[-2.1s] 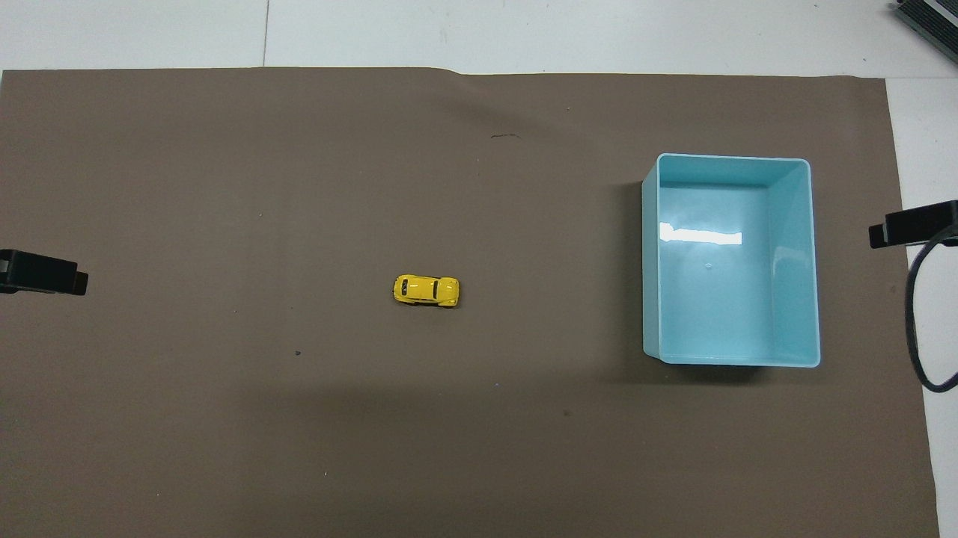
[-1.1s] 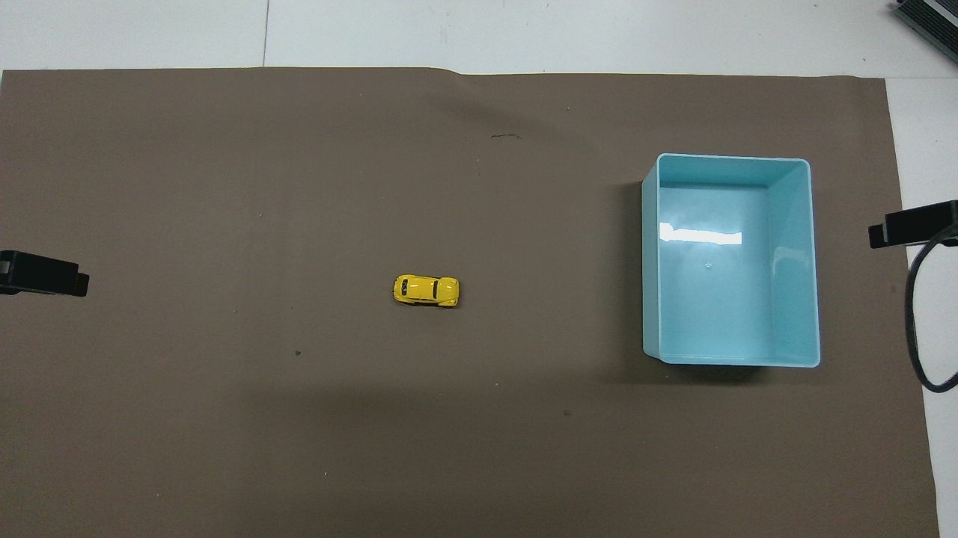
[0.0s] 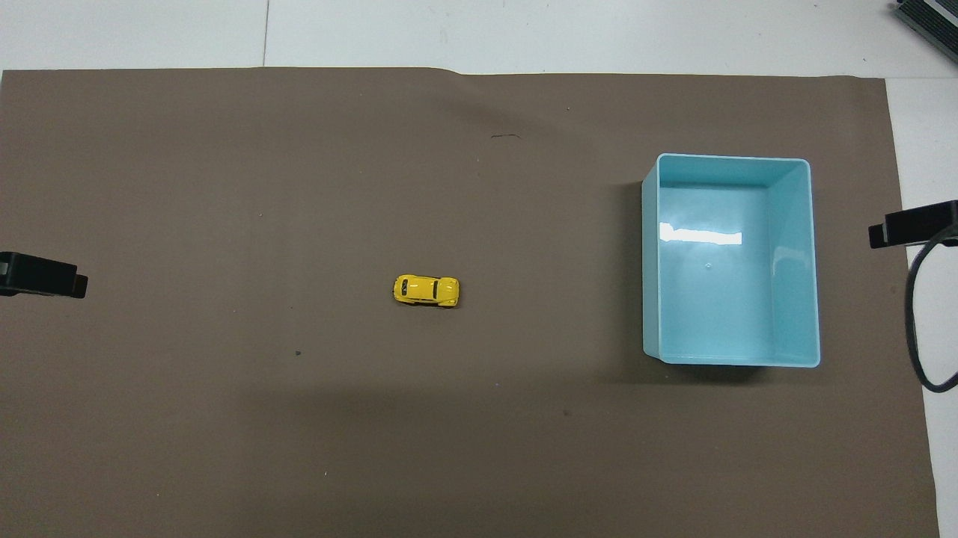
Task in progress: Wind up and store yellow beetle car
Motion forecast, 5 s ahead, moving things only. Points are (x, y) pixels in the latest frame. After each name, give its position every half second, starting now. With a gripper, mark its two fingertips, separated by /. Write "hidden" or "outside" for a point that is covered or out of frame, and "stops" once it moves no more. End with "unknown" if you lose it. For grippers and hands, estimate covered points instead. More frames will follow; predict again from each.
robot's left gripper: (77, 282)/outside (77, 282)/outside (79, 282)/outside (103, 272)/(14, 274) (184, 242)/(106, 258) (242, 216)/(176, 249) (317, 200)/(272, 246) (352, 200)/(330, 257) (365, 204)/(367, 263) (406, 241)/(410, 296) (422, 257)/(428, 309)

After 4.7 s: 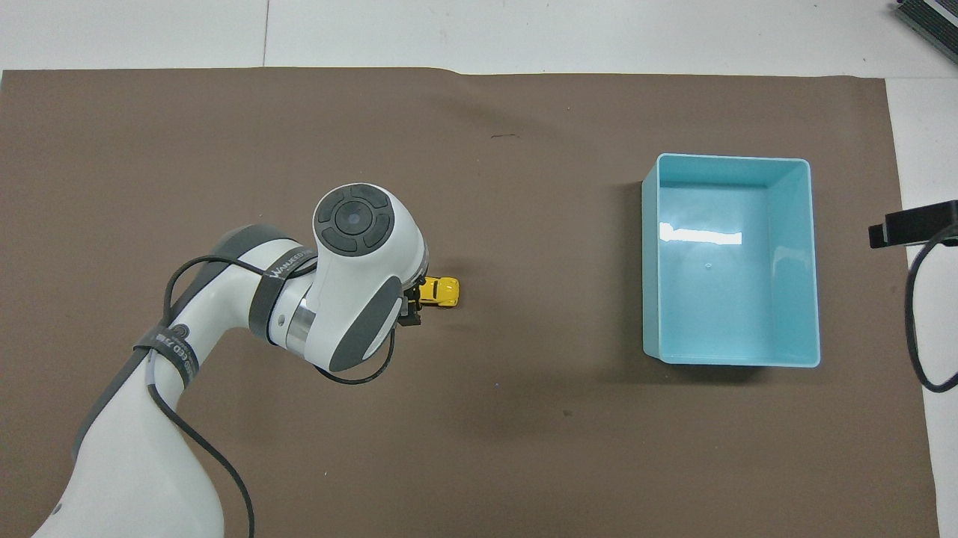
yellow beetle toy car: (427, 290) (427, 290) (427, 290) (427, 289) (425, 287) (410, 285) (389, 280) (370, 278) (359, 277) (382, 276) (414, 274)
robot's left gripper: (413, 251)/(417, 306) (423, 258)/(429, 309) (422, 264)/(428, 314) (424, 276)/(427, 301) (424, 276)/(427, 301) (410, 273)/(413, 298) (382, 269)/(386, 294) (360, 266)/(364, 291) (352, 265)/(355, 290) (337, 250)/(343, 294) (336, 246)/(343, 296)

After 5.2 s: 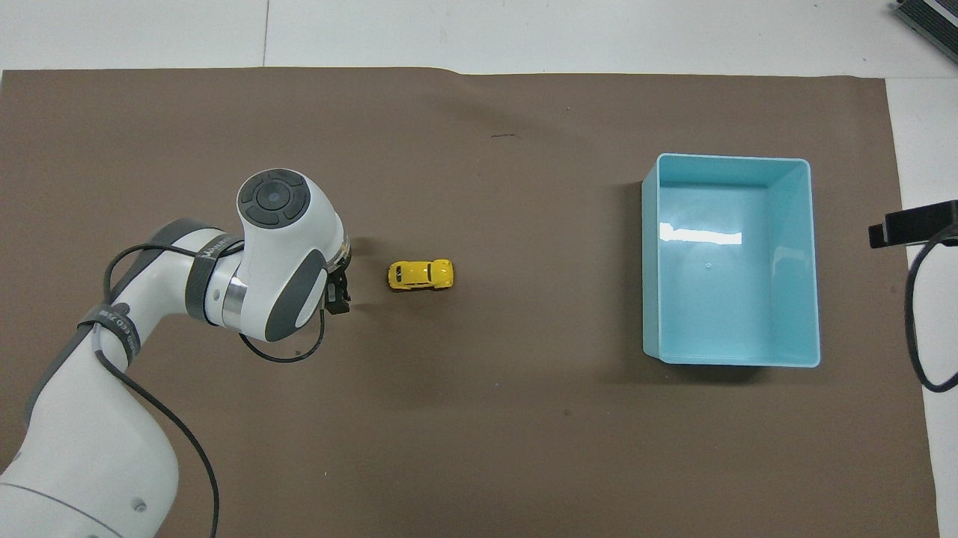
yellow beetle toy car: (421, 273) (574, 266) (598, 264) (608, 263) stops
robot's left gripper: (336, 246)/(343, 296) (336, 244)/(343, 294) (325, 223)/(328, 276) (311, 207)/(305, 263) (292, 196)/(276, 251) (275, 197)/(241, 246) (226, 208)/(173, 244) (191, 224)/(124, 238) (164, 227)/(88, 229) (136, 229)/(51, 229) (108, 256)/(15, 255)
robot's right gripper: outside/(878, 236) outside/(878, 236) outside/(879, 236) (945, 233)/(862, 237) (896, 223)/(817, 244) (851, 208)/(788, 256) (784, 202)/(753, 270) (727, 205)/(716, 275) (678, 203)/(676, 268) (649, 210)/(647, 270) (627, 220)/(626, 277)

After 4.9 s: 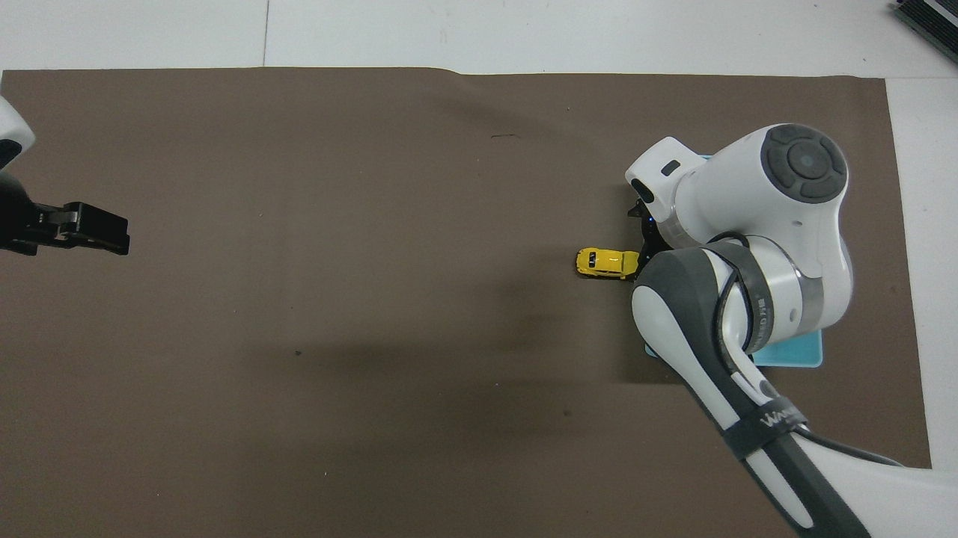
yellow beetle toy car: (608, 263) (608, 263) (608, 263) (608, 263) (605, 257) (600, 246) (596, 238) (658, 236) (698, 249) (725, 265) (734, 274)
robot's left gripper: (110, 253)/(19, 252) (83, 267)/outside (95, 268)/outside (86, 267)/outside (82, 266)/outside (81, 235)/outside (79, 241)/outside (65, 241)/outside stops
robot's right gripper: (629, 219)/(628, 277) (618, 234)/(616, 288) (609, 235)/(609, 286) (596, 246)/(597, 281) (595, 247)/(595, 274) (584, 229)/(583, 257) (584, 221)/(583, 250) (637, 221)/(637, 252) (686, 237)/(689, 267) (713, 256)/(717, 285) (722, 258)/(726, 287)

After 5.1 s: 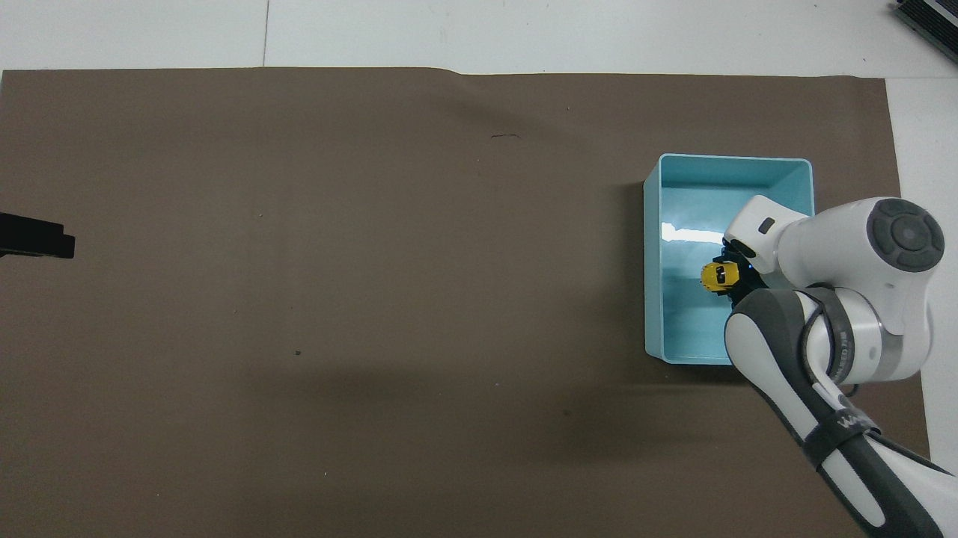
robot's right gripper: (721, 260)/(725, 289) (707, 266)/(710, 294) (702, 267)/(706, 294) (700, 265)/(704, 295) (701, 254)/(708, 299) (713, 239)/(722, 289) (735, 222)/(744, 279) (744, 215)/(751, 278) (773, 210)/(765, 276) (822, 207)/(798, 272) (835, 210)/(787, 260)

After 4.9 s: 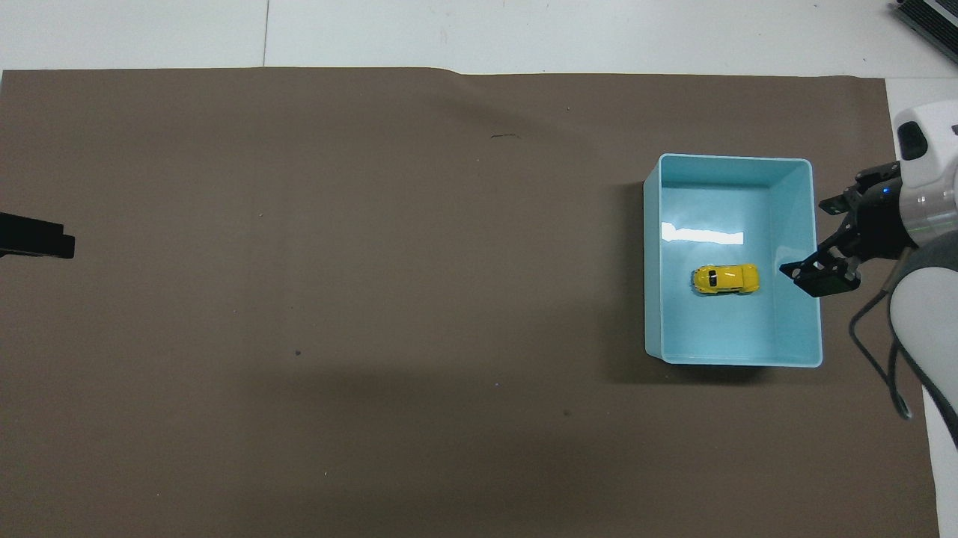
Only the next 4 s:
robot's right gripper: (829, 210)/(788, 264) (878, 219)/(820, 257) (897, 233)/(822, 243) (903, 252)/(826, 243) (910, 261)/(831, 251) (922, 258)/(840, 248) stops

